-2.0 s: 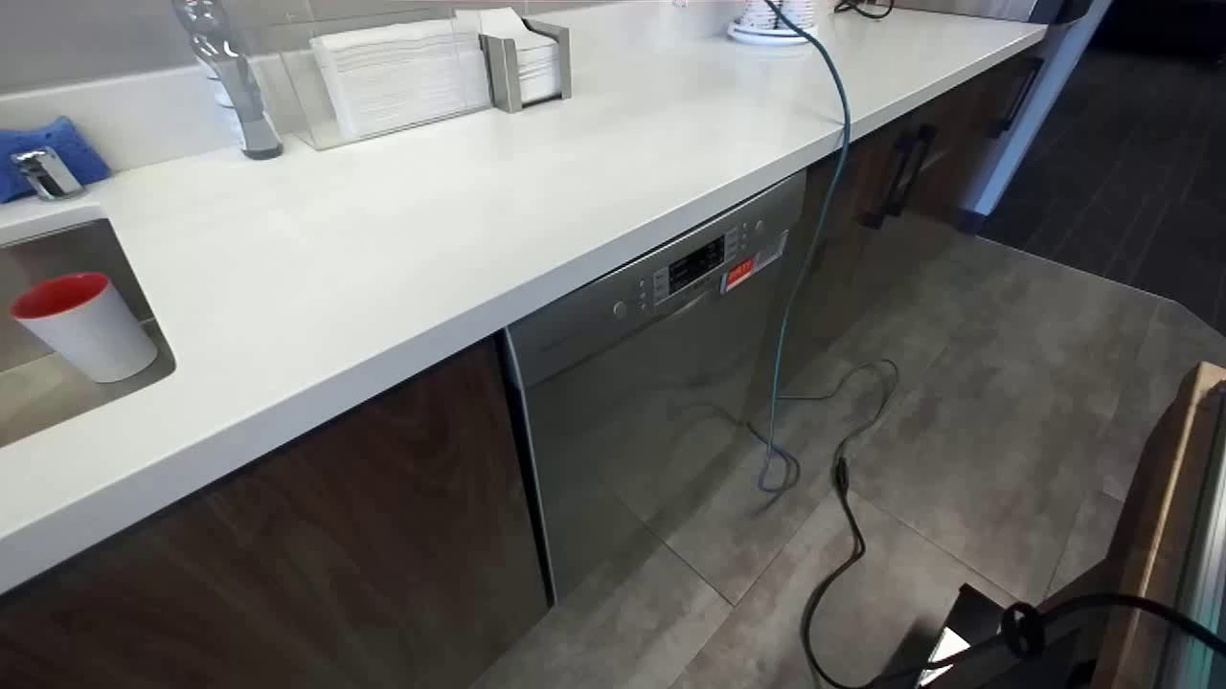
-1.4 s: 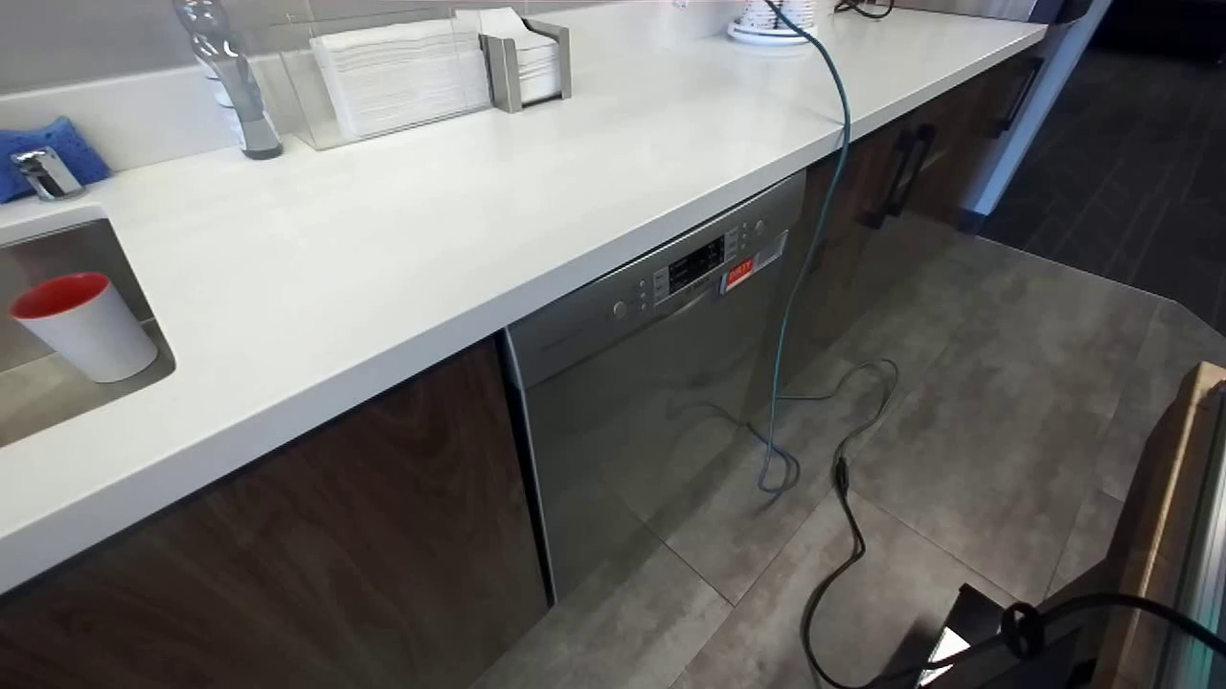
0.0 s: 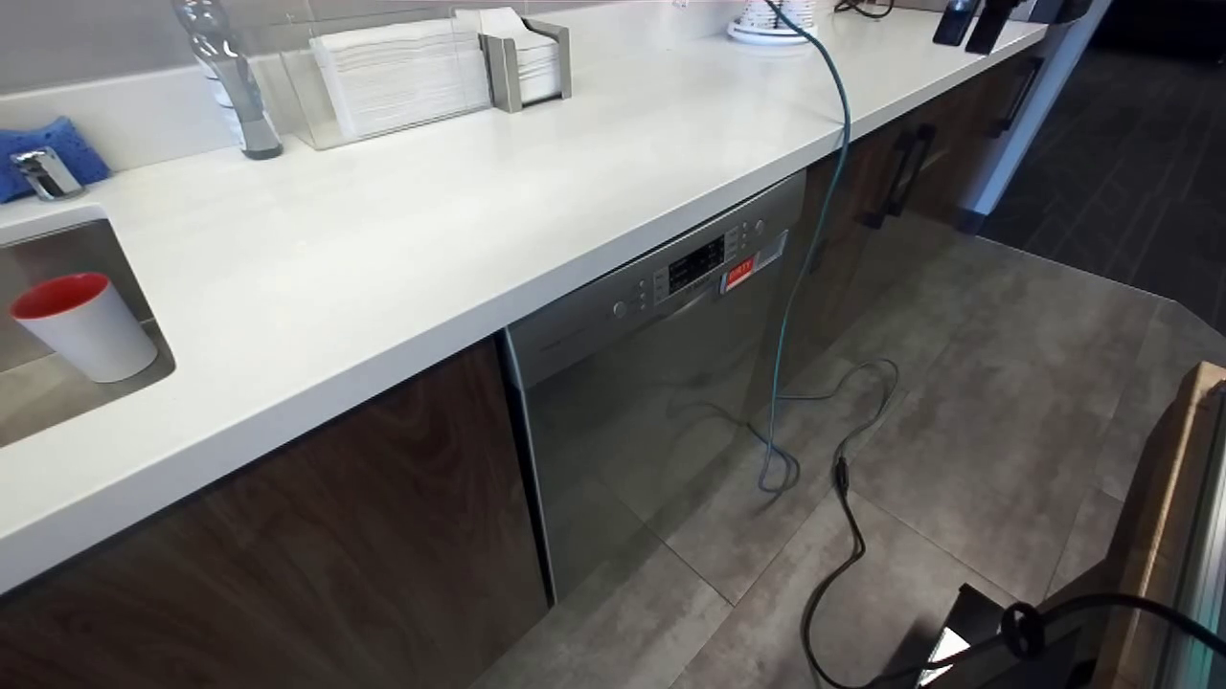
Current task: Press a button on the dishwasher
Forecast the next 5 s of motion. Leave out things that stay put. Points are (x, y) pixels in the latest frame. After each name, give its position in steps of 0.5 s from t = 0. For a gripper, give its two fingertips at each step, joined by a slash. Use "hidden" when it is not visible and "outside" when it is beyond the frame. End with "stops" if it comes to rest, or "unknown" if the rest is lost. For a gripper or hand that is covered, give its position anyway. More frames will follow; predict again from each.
gripper: (979, 49)/(949, 43) (926, 122)/(894, 100) (874, 177)/(837, 149) (848, 221)/(807, 190) (841, 239)/(799, 212) (839, 247)/(797, 215) (817, 275)/(779, 238) (777, 266)/(762, 248) (756, 256)/(756, 256) stops

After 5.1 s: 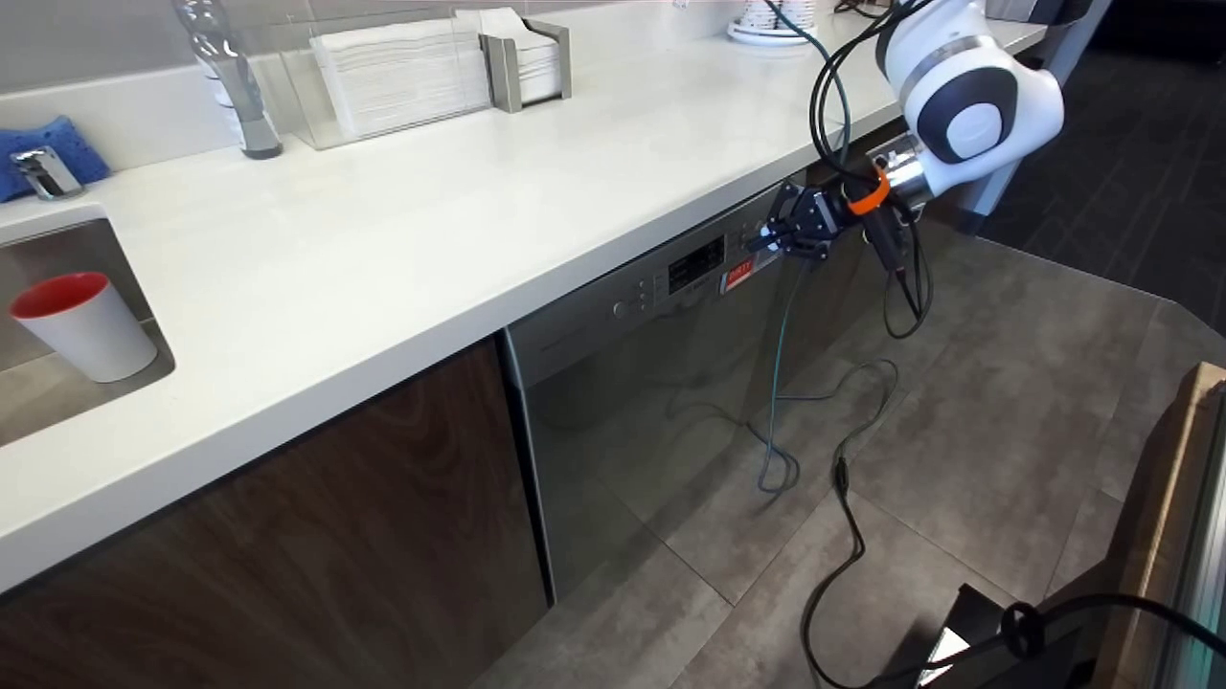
gripper: (751, 249)/(750, 249) (750, 250)/(750, 249) (749, 251)/(749, 250) (747, 251)/(747, 251) (746, 251)/(746, 250) (745, 251)/(745, 250) (745, 251)/(745, 250) (745, 251)/(745, 250) (745, 251)/(745, 250) (751, 258)/(747, 245) (799, 277)/(775, 242)

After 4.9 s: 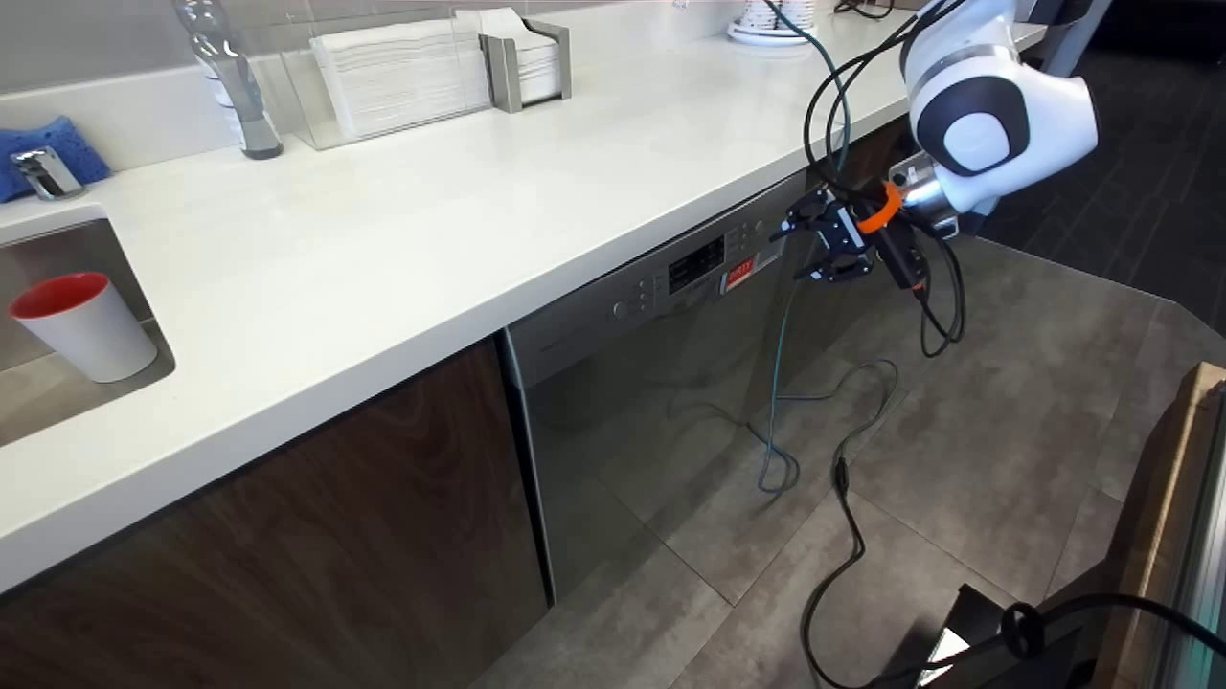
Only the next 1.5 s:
gripper: (793, 275)/(772, 242) (835, 279)/(791, 248) (866, 265)/(817, 250) (898, 246)/(849, 245)

